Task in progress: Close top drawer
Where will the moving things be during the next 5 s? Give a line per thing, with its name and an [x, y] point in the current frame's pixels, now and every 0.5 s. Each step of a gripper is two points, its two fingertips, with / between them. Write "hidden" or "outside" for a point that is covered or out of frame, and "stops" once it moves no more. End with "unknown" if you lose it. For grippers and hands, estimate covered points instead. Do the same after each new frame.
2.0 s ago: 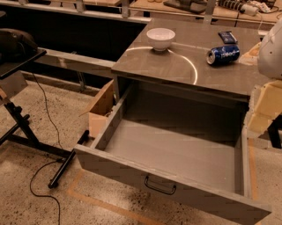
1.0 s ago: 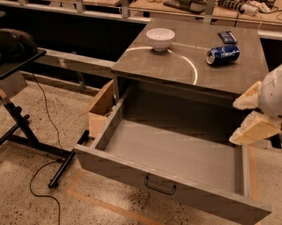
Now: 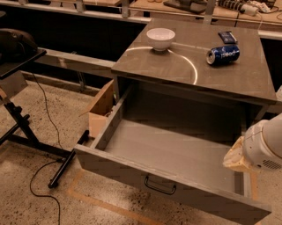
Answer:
grey drawer with black handle: [174, 150] [174, 150] [174, 150] [174, 150] [174, 150] [174, 150] [174, 150] [174, 150] [174, 150] [174, 148] [176, 141]
robot gripper: [224, 160]/[223, 164] [226, 166]/[225, 170] [224, 179]/[224, 183] [220, 195]/[220, 200] [216, 206]/[215, 211] [213, 202]/[211, 207] [211, 196]/[210, 201] [217, 199]/[215, 205] [215, 203]/[214, 209] [205, 194]/[204, 200] [199, 179]/[197, 185]

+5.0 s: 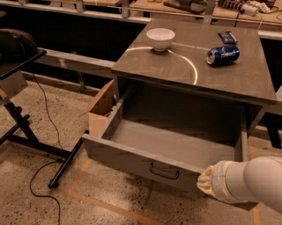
grey drawer with black handle: [176, 141] [178, 133] [180, 125] [181, 120] [181, 120] [182, 117] [182, 113] [183, 109] [184, 107] stops
robot gripper: [199, 179]/[197, 185] [196, 166]/[195, 172] [194, 153]/[193, 158] [194, 143]/[193, 148] [200, 140]/[199, 145] [202, 138]/[201, 143] [202, 133]/[201, 138] [200, 126]/[199, 131] [198, 124]/[197, 129] [196, 124]/[195, 129] [199, 133]/[198, 138]

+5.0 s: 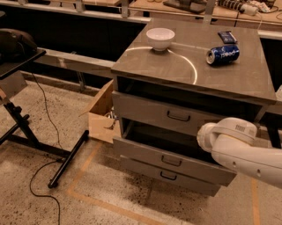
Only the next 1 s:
robot gripper: [199, 133]/[198, 138] [202, 138]/[201, 143] [201, 138]/[200, 144]

